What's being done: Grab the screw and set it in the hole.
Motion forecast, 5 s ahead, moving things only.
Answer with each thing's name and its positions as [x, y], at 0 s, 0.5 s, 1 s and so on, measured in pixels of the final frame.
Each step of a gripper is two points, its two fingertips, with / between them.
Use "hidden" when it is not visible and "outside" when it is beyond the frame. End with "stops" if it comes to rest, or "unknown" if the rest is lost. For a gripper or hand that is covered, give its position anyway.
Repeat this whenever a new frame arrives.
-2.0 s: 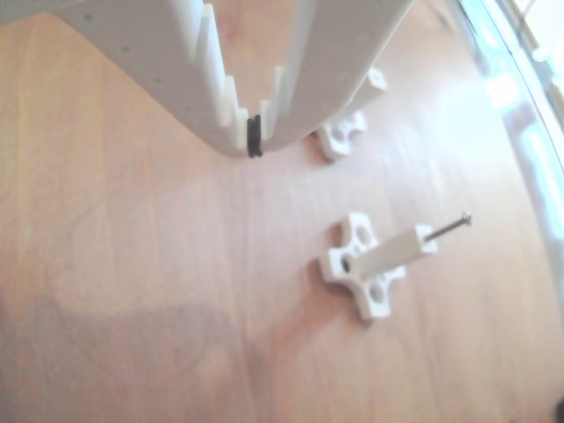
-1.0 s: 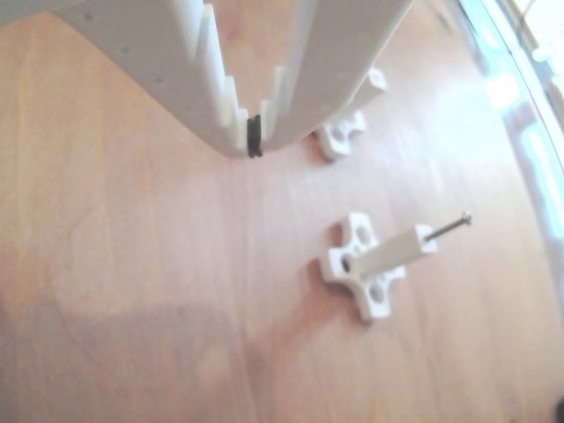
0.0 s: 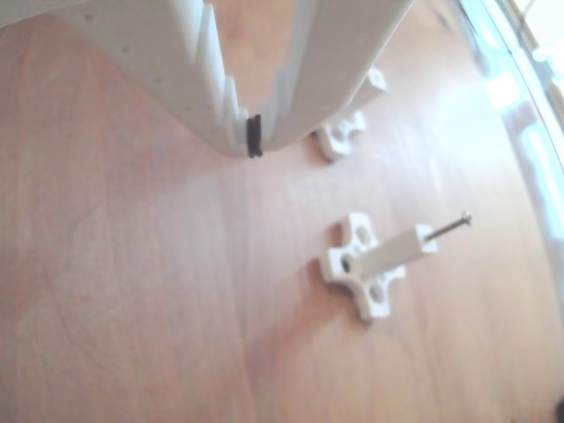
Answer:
silver screw: [449, 227] [449, 230] [451, 229] [453, 233] [422, 258] [394, 261] [360, 258] [333, 234] [317, 213] [307, 201] [289, 192]
white gripper: [251, 148]/[258, 148] [251, 148]/[258, 148] [251, 148]/[258, 148] [251, 148]/[258, 148] [251, 149]/[258, 149] [251, 152]/[258, 152] [253, 154]/[286, 154] [253, 153]/[317, 154] [253, 152]/[335, 154] stops

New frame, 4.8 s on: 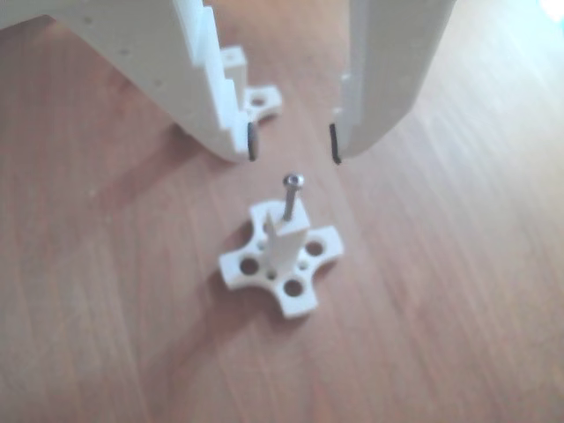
silver screw: [292, 197] [284, 184] [283, 174] [283, 164] [283, 153] [280, 152] [277, 151] [275, 152] [265, 153] [260, 153] [261, 154]
white gripper: [253, 152]/[335, 154] [253, 152]/[335, 154] [253, 151]/[334, 154] [253, 150]/[333, 153] [253, 150]/[332, 152] [253, 150]/[324, 153] [253, 150]/[316, 153] [253, 152]/[308, 154] [252, 151]/[275, 152] [251, 152]/[268, 152] [251, 151]/[268, 151]

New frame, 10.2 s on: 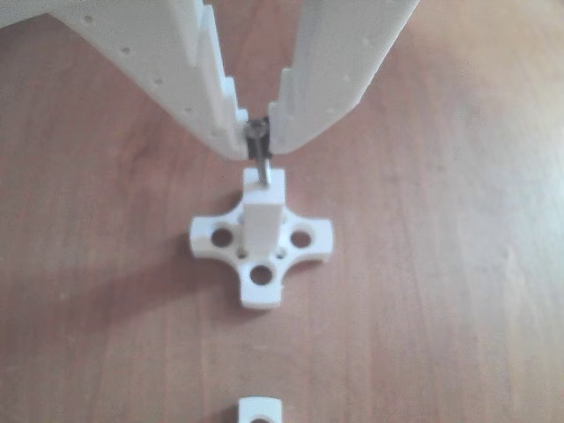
silver screw: [261, 152] [261, 152] [260, 152] [260, 152] [262, 150] [270, 142] [278, 135] [300, 108] [300, 103] [262, 145] [335, 194]
white gripper: [251, 150]/[269, 150] [251, 150]/[269, 150] [251, 150]/[269, 150] [251, 150]/[269, 150] [251, 150]/[272, 150] [252, 150]/[290, 151] [253, 150]/[308, 152] [253, 150]/[372, 151] [253, 151]/[407, 150] [253, 152]/[360, 153] [251, 149]/[258, 149]

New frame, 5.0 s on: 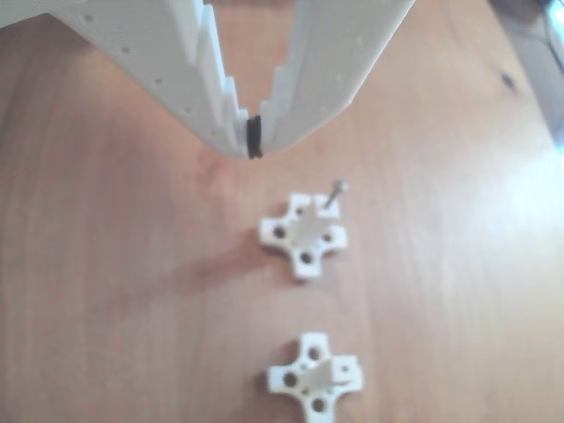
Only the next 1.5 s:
silver screw: [335, 194] [438, 164] [419, 148] [415, 145]

